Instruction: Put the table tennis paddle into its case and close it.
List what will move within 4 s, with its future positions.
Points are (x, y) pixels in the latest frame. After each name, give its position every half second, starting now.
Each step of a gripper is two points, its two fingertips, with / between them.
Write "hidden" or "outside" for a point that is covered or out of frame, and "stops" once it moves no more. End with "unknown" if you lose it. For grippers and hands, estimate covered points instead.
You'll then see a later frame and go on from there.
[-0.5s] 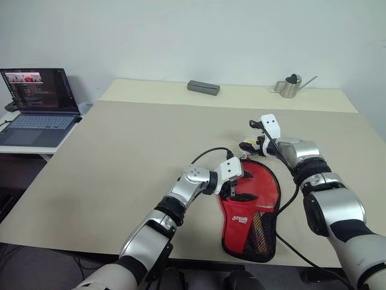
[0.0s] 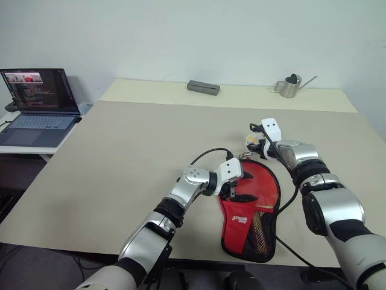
white plush zipper charm: (253, 142) (261, 147) (268, 152) (305, 175) (305, 220) (300, 257) (294, 271) (278, 277) (270, 283)
left gripper: (253, 177)/(258, 198) (251, 179)/(256, 201) (249, 182)/(255, 204) (253, 182)/(258, 205) (255, 183)/(259, 206) (255, 184)/(260, 206) (256, 184)/(261, 206) (242, 168)/(247, 191) (214, 132)/(222, 157)
right gripper: (250, 144)/(247, 147) (257, 149)/(254, 151) (265, 153)/(262, 156) (300, 176)/(296, 179) (304, 221)/(300, 228) (300, 256)/(296, 267) (292, 262)/(292, 283) (289, 215)/(286, 238) (285, 151)/(279, 170)

